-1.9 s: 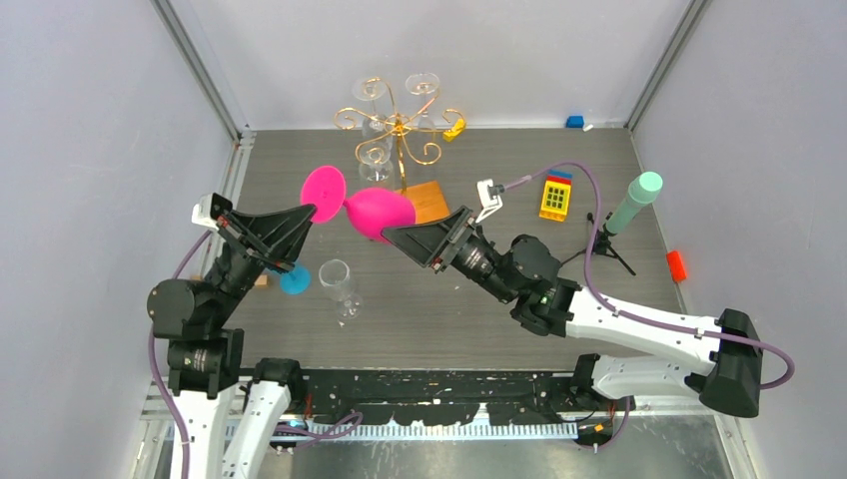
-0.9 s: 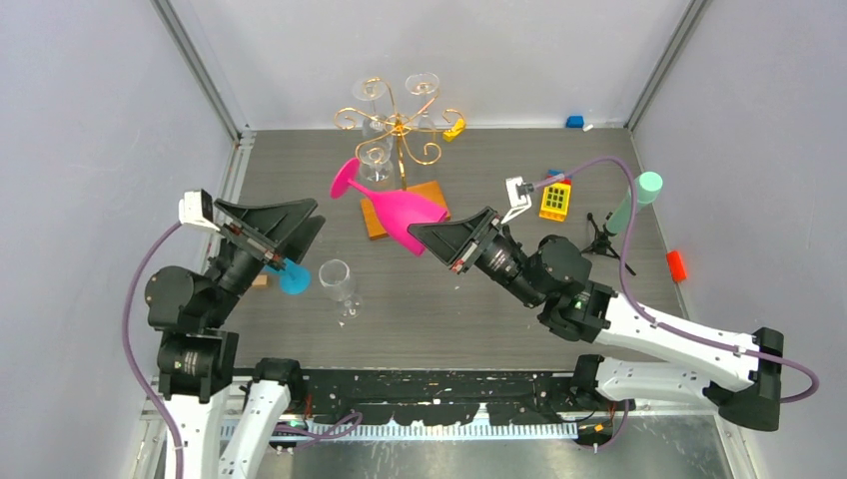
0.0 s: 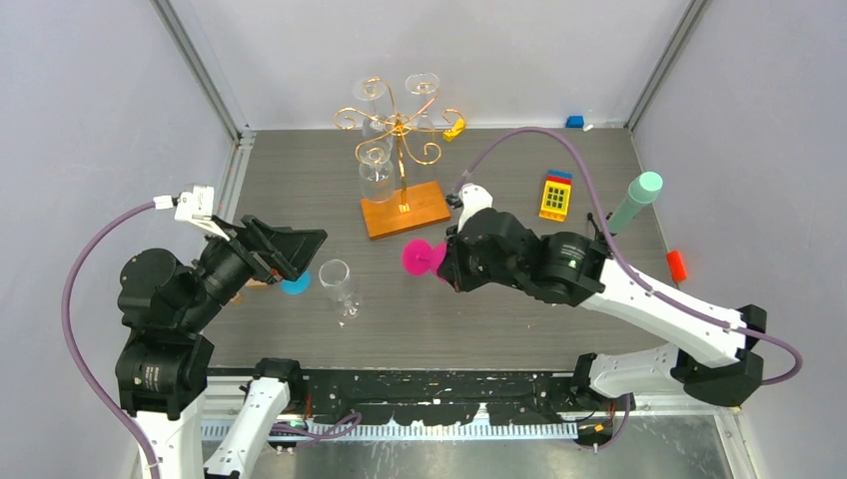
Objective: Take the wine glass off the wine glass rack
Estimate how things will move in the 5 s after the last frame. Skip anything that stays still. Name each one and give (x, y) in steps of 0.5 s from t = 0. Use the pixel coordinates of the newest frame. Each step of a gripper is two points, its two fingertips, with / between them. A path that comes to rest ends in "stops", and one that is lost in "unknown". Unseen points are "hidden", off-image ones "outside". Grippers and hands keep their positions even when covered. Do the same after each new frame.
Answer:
pink wine glass: (438, 258) (430, 279) (411, 291) (399, 296) (393, 299) stops
robot's left gripper: (292, 227)/(324, 228) (295, 232)/(328, 232) (285, 235)/(321, 235) (281, 240)/(319, 239) (274, 240)/(314, 237) (293, 230)/(326, 223) (331, 183)/(341, 171) (348, 163)/(354, 152) (360, 154)/(364, 147) stops
robot's right gripper: (442, 270)/(442, 270) (425, 291)/(425, 291) (405, 301)/(405, 301) (394, 307)/(400, 303) (382, 309)/(401, 296) (395, 279)/(418, 267) (443, 258)/(462, 253) (452, 257)/(461, 255) (461, 257)/(464, 256) stops

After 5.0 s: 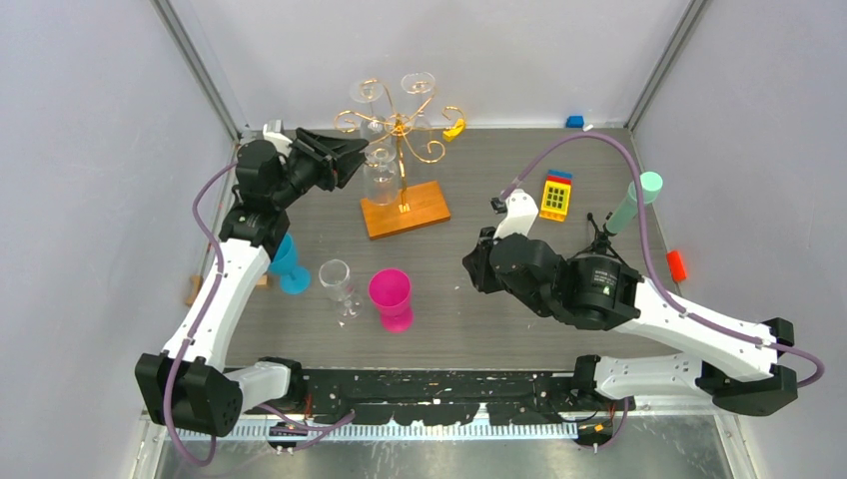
short-stemmed clear glass: (381, 175) (381, 175) (384, 175) (384, 173) (375, 173) (369, 169) (374, 162) (394, 161) (407, 172) (411, 195) (411, 194)
robot's left gripper: (366, 154)/(366, 142) (369, 155)/(369, 144) (375, 156)/(375, 152) (375, 154)/(375, 153) (367, 153)/(367, 152) (360, 152)/(360, 151) (365, 140)/(366, 139) (383, 141)/(383, 140) (402, 150)/(402, 149) (396, 178)/(396, 177) (382, 176)/(381, 175)
robot's right gripper: (466, 259)/(469, 259) (467, 260)/(470, 260) (466, 260)/(469, 260) (467, 260)/(470, 259) (467, 259)/(469, 258) (469, 259)/(472, 259) (471, 260)/(473, 259) (471, 260)/(473, 259) (454, 261)/(480, 258) (441, 261)/(464, 261) (438, 233)/(452, 233)

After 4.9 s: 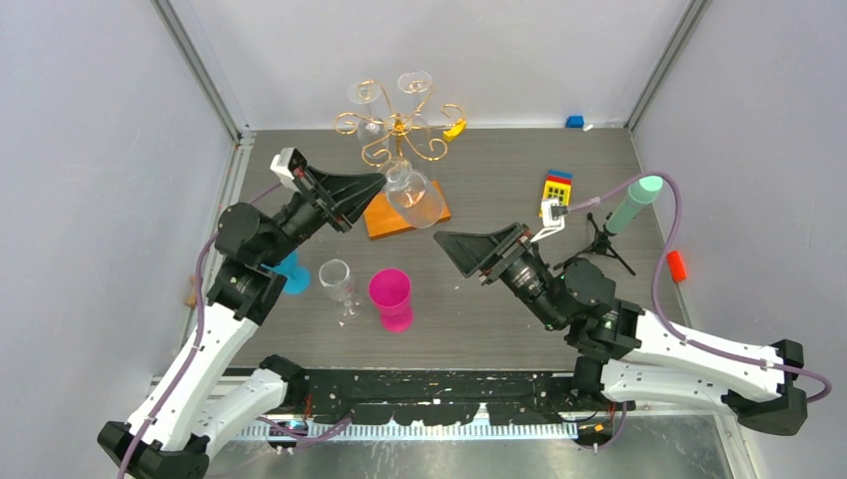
short-stemmed clear glass: (413, 195) (400, 189) (392, 185) (385, 190) (390, 195) (397, 208) (455, 228) (462, 273) (447, 298) (442, 303) (441, 304)
robot's left gripper: (381, 176)/(381, 175) (360, 172)/(359, 171) (351, 172)/(350, 171) (337, 182)/(336, 181) (345, 175)/(343, 174) (358, 201)/(336, 172) (281, 223)/(305, 214) (269, 239)/(305, 233) (274, 254)/(314, 251) (263, 273)/(304, 274) (253, 282)/(295, 284)
robot's right gripper: (437, 233)/(451, 233) (407, 230)/(419, 221) (398, 218)/(408, 201) (399, 217)/(399, 207) (403, 214)/(403, 213) (407, 214)/(407, 214) (466, 224)/(467, 223) (461, 283)/(462, 283) (436, 304)/(437, 304) (425, 307)/(431, 306) (417, 287)/(432, 285)

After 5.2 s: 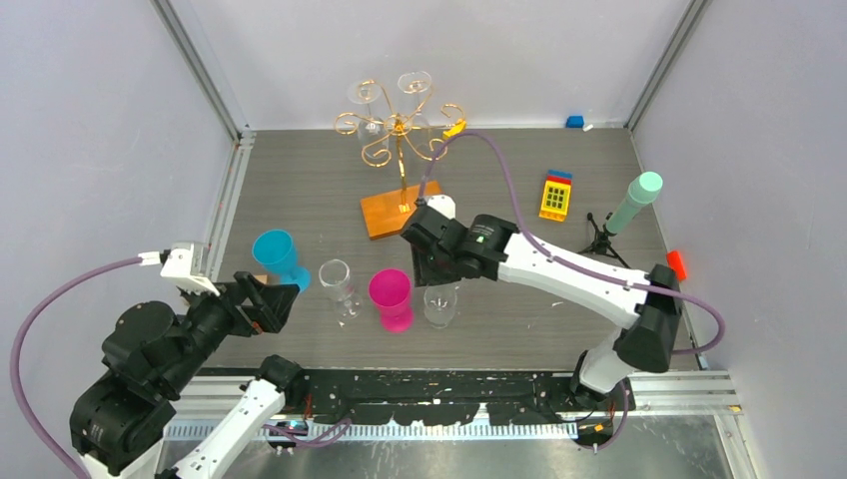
long-stemmed clear wine glass: (369, 119) (369, 119) (369, 119) (369, 119) (369, 119) (369, 119) (369, 119) (364, 114) (364, 102) (375, 98) (376, 114)
robot's left gripper: (255, 282)/(297, 283) (272, 263)/(311, 259) (299, 210)/(337, 197) (316, 129)/(349, 108) (328, 101)/(348, 76) (350, 94)/(357, 78) (356, 89)/(357, 85) (353, 82)/(353, 81) (351, 66)/(351, 66) (364, 62)/(364, 61) (367, 80)/(368, 79)
robot's right gripper: (419, 278)/(435, 276) (455, 267)/(473, 264) (480, 257)/(498, 255) (472, 268)/(490, 266) (462, 263)/(480, 261) (448, 264)/(466, 261) stops

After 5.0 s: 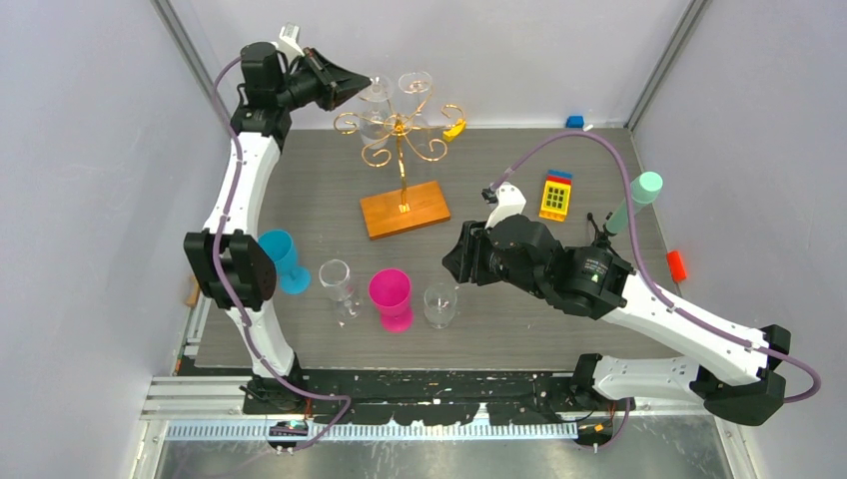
long-stemmed clear wine glass: (376, 114) (322, 113) (282, 133) (313, 178) (366, 201) (402, 212) (409, 200) (414, 193) (409, 187) (413, 197) (419, 210)
robot's left gripper: (367, 80)/(367, 79) (319, 73)/(319, 72) (269, 94)/(269, 93) (294, 157)/(294, 156) (338, 171)/(338, 170) (379, 176)/(378, 175) (380, 164)/(379, 163) (373, 156)/(373, 155) (354, 145)/(353, 144) (344, 153)/(343, 152) (365, 168)/(332, 144)
robot's right gripper: (445, 260)/(464, 257) (441, 262)/(466, 257) (439, 260)/(465, 256) (424, 245)/(443, 238) (412, 242)/(429, 223) (408, 225)/(427, 206) (441, 205)/(476, 201) (442, 211)/(452, 219) (447, 217)/(442, 215) (444, 226)/(442, 225) (452, 231)/(452, 231)

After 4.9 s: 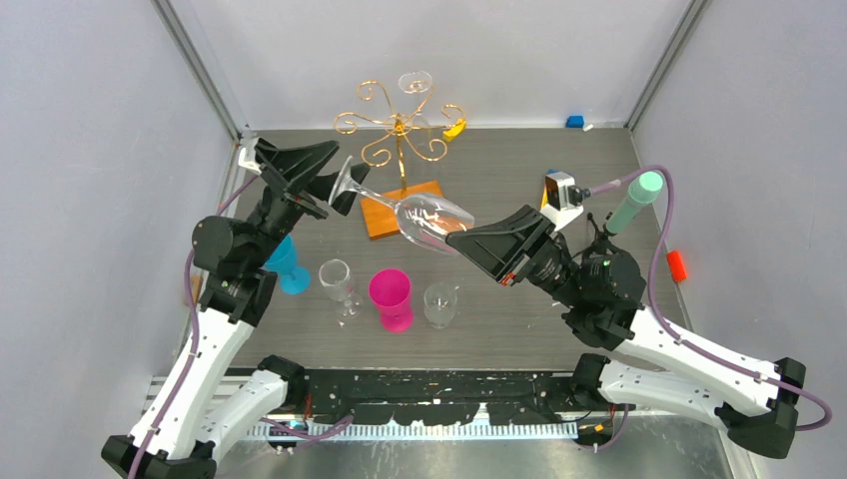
long-stemmed clear wine glass: (413, 212) (456, 196) (526, 231) (520, 260) (497, 281) (483, 292) (481, 300) stops
robot's left gripper: (365, 164)/(335, 142) (351, 191)/(332, 177) (336, 223)/(354, 227) (334, 227)/(358, 236) (331, 227)/(359, 241) (332, 224)/(360, 237) (335, 211)/(365, 222) (332, 171)/(363, 177) (367, 88)/(396, 67) (383, 87)/(407, 64) (396, 86)/(417, 66)
robot's right gripper: (449, 232)/(448, 231) (485, 217)/(485, 216) (537, 242)/(538, 242) (509, 276)/(511, 276) (491, 290)/(492, 289) (475, 297)/(476, 297) (472, 299)/(480, 296) (462, 285)/(485, 276) (465, 241)/(491, 235) (472, 251)/(498, 246) (474, 258)/(499, 254)

